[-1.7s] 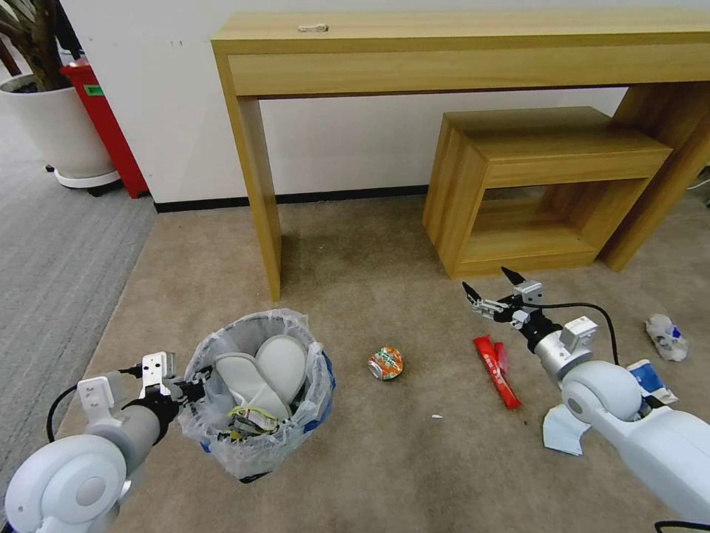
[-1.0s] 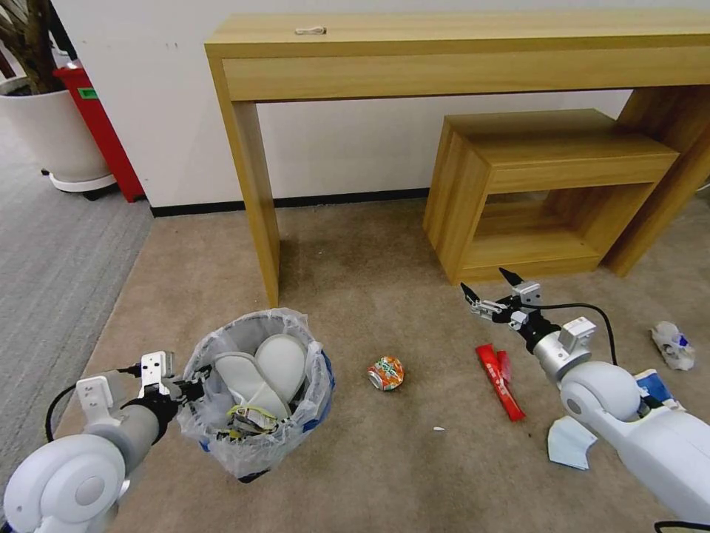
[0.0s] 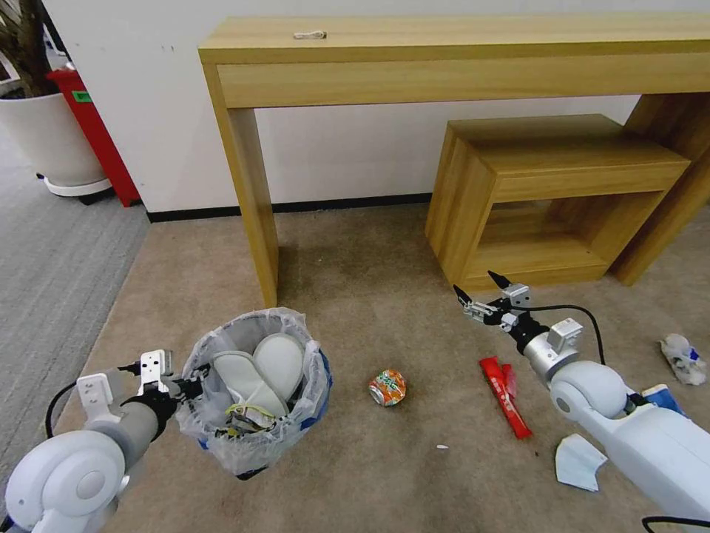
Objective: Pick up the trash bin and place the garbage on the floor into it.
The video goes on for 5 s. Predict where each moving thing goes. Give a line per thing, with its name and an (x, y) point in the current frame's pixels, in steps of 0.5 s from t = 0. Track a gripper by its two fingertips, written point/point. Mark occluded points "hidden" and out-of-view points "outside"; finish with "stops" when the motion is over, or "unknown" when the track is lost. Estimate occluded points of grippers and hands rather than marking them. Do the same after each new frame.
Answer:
robot's right gripper: (490, 273)/(455, 287) (486, 276)/(452, 290) (484, 280)/(448, 295) (477, 285)/(441, 304) (469, 318)/(437, 333) (489, 359)/(456, 357) (480, 399)/(450, 391) (464, 427)/(437, 417) (439, 424)/(415, 414) (428, 422)/(405, 411) (422, 419)/(401, 408)

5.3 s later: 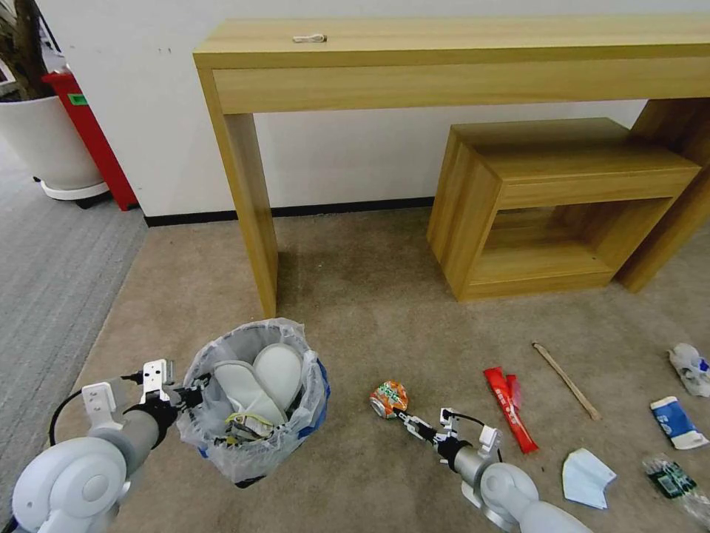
robot's right gripper: (416, 420)/(395, 409) (414, 419)/(394, 409) (410, 415)/(390, 404) (399, 412)/(380, 401) (407, 407)/(388, 396) (422, 406)/(403, 396) (419, 416)/(400, 405) (411, 418)/(392, 407) (405, 420)/(386, 409) (398, 416)/(380, 405) (392, 409)/(375, 398)

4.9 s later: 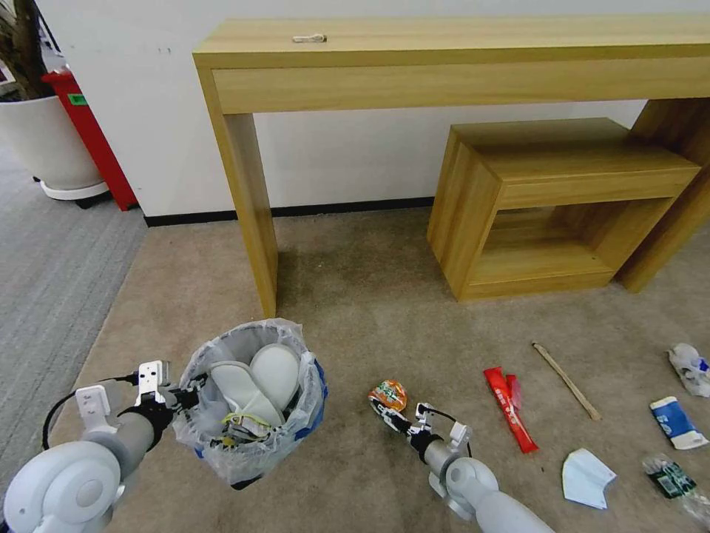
blue trash bin with plastic liner: (251, 401) (250, 405) (250, 406) (254, 405) (255, 405) (252, 406) (252, 410) (255, 415) stops
crushed orange soda can: (387, 398) (387, 397) (388, 397) (385, 396) (382, 396) (389, 393) (401, 372) (404, 341) (396, 326) (365, 330) (334, 334)
robot's left gripper: (206, 377)/(207, 377) (205, 381)/(206, 381) (206, 383)/(206, 383) (209, 382)/(210, 382) (210, 381)/(211, 381) (207, 383)/(207, 383) (208, 386)/(208, 386) (213, 390)/(214, 390) (213, 391)/(214, 391) (217, 388)/(217, 387) (217, 386)/(217, 386)
robot's right gripper: (393, 412)/(375, 401) (397, 403)/(380, 391) (405, 402)/(391, 393) (396, 403)/(391, 400) (389, 402)/(388, 401) (395, 400)/(395, 400) (414, 374)/(414, 374) (414, 341)/(414, 342) (407, 332)/(406, 332) (376, 337)/(376, 337) (349, 339)/(349, 339)

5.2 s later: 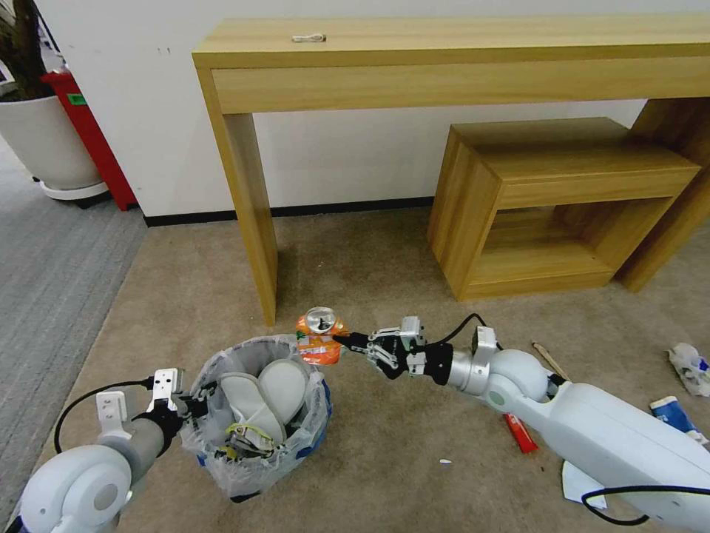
blue trash bin with plastic liner: (256, 415) (256, 414) (256, 412) (258, 409) stops
crushed orange soda can: (322, 335) (299, 343) (277, 352) (261, 365) (255, 373) (249, 380) (247, 385) (252, 394) (268, 415) stops
robot's left gripper: (216, 385)/(217, 385) (215, 385)/(215, 385) (216, 381)/(217, 381) (218, 377)/(218, 377) (219, 372)/(219, 372) (219, 368)/(219, 368) (219, 367)/(219, 367) (219, 367)/(220, 367) (218, 369)/(218, 369) stops
robot's right gripper: (338, 338)/(338, 338) (314, 342)/(314, 342) (295, 353)/(295, 354) (277, 362)/(277, 362) (265, 368)/(265, 368) (266, 376)/(266, 377) (265, 383)/(265, 383) (268, 384)/(268, 385) (267, 368)/(262, 398) (263, 326)/(246, 378) (255, 281)/(230, 331)

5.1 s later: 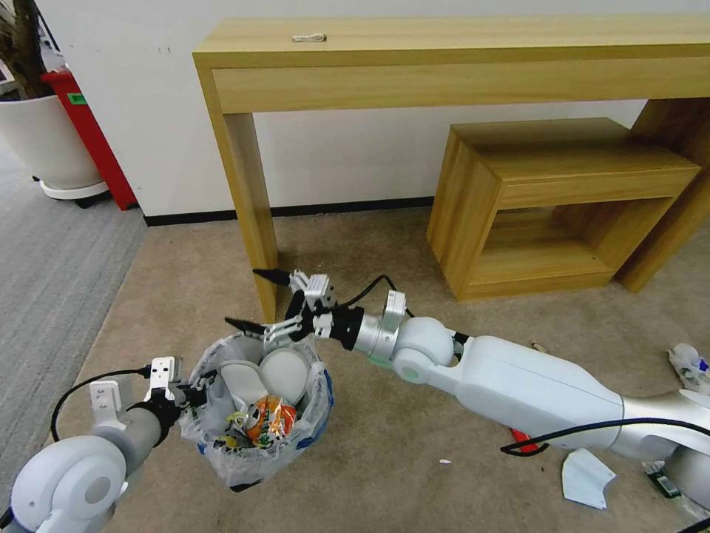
blue trash bin with plastic liner: (257, 405) (255, 401) (253, 398) (248, 395) stops
robot's left gripper: (216, 373)/(216, 373) (213, 372)/(213, 372) (211, 370)/(211, 370) (205, 368)/(206, 368) stops
robot's right gripper: (258, 273)/(231, 322) (319, 239)/(285, 269) (416, 230)/(379, 247) (480, 232)/(440, 240) (528, 248)/(483, 254) (559, 269)/(512, 272) (567, 279)/(519, 282) stops

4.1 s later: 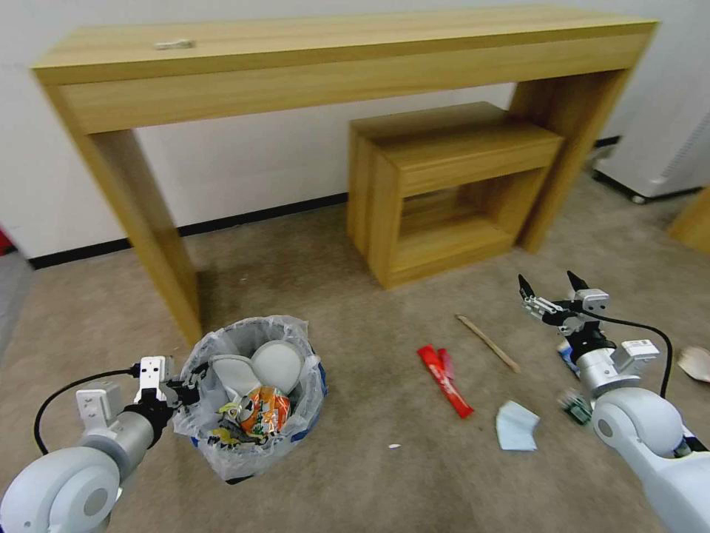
robot's right gripper: (571, 274)/(521, 277) (569, 275)/(520, 279) (566, 275)/(520, 279) (565, 276)/(520, 282) (561, 275)/(520, 280) (561, 275)/(520, 281) (555, 282)/(509, 292) (553, 290)/(507, 302) (542, 320)/(501, 337) (561, 357)/(523, 377) (563, 401)/(530, 425)

